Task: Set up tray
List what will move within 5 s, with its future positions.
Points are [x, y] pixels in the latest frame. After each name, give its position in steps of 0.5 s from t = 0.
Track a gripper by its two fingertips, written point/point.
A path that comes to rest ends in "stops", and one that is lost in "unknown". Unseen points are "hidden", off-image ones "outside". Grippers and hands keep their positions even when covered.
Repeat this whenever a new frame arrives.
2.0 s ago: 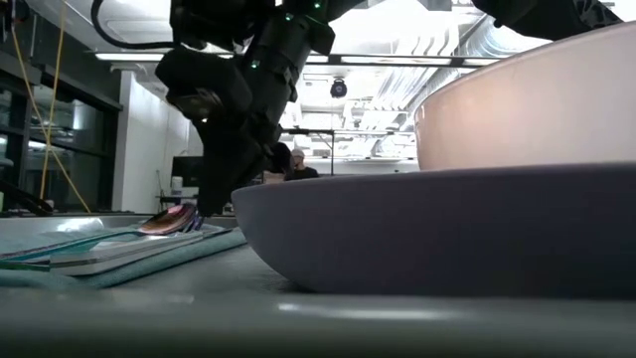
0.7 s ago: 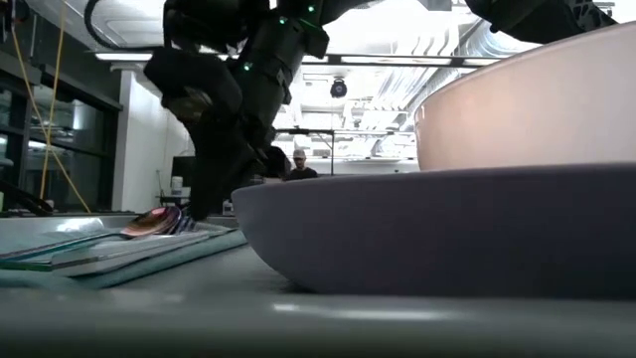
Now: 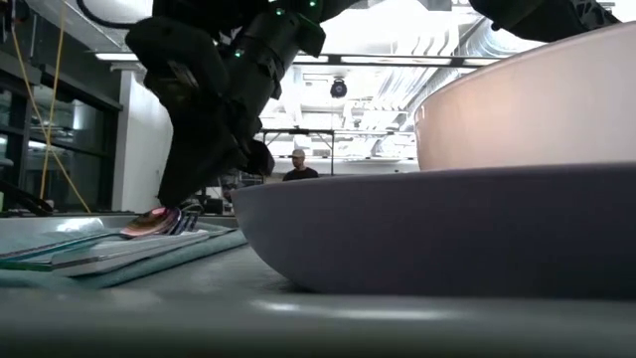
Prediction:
iridescent fork: [117, 243] [112, 230] [132, 241] [136, 242] stops
robot's right gripper: [164, 204]/[164, 204] [186, 231]/[186, 231] [175, 227]/[175, 227] [167, 221]/[167, 221] [178, 211]/[178, 211] [245, 199]/[245, 199] [218, 201]/[218, 201] [123, 181]/[123, 181] [124, 227]/[124, 227] [128, 237]/[128, 237] [148, 244]/[148, 244]

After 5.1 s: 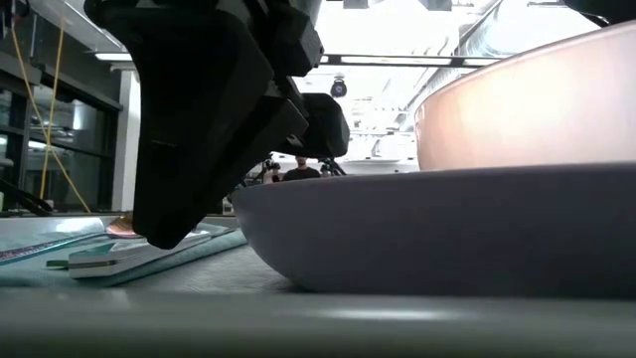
iridescent fork: [137, 242] [137, 242] [131, 242] [123, 241] stops
silver table knife: [137, 254] [137, 254] [128, 255] [113, 254] [105, 254] stops
purple-grey plate: [453, 232] [477, 241] [467, 240] [459, 236] stops
pale pink bowl: [539, 127] [555, 135] [547, 132] [539, 132] stops
robot's left gripper: outside outside outside outside outside outside outside outside outside [120, 19]/[119, 17] [132, 11]/[132, 11]
robot's right gripper: [148, 244]/[148, 244] [169, 313]/[169, 313] [136, 296]/[136, 296] [90, 278]/[90, 278] [66, 256]/[66, 256] [96, 199]/[96, 199] [86, 157]/[86, 157] [14, 46]/[14, 46] outside outside outside

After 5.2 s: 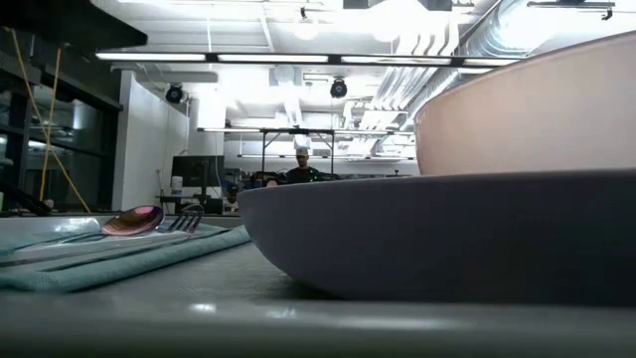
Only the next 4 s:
robot's left gripper: [146, 35]/[146, 34] [177, 53]/[177, 52] [181, 70]/[180, 70] [179, 87]/[178, 86] [161, 123]/[160, 124] [178, 75]/[176, 76] [179, 67]/[178, 68] [162, 105]/[158, 106] [158, 125]/[154, 126]
robot's right gripper: outside outside [469, 24]/[469, 24] [460, 71]/[460, 71] [462, 82]/[462, 82] [467, 77]/[467, 77] [472, 82]/[472, 82] [469, 94]/[469, 94] [469, 94]/[469, 94]

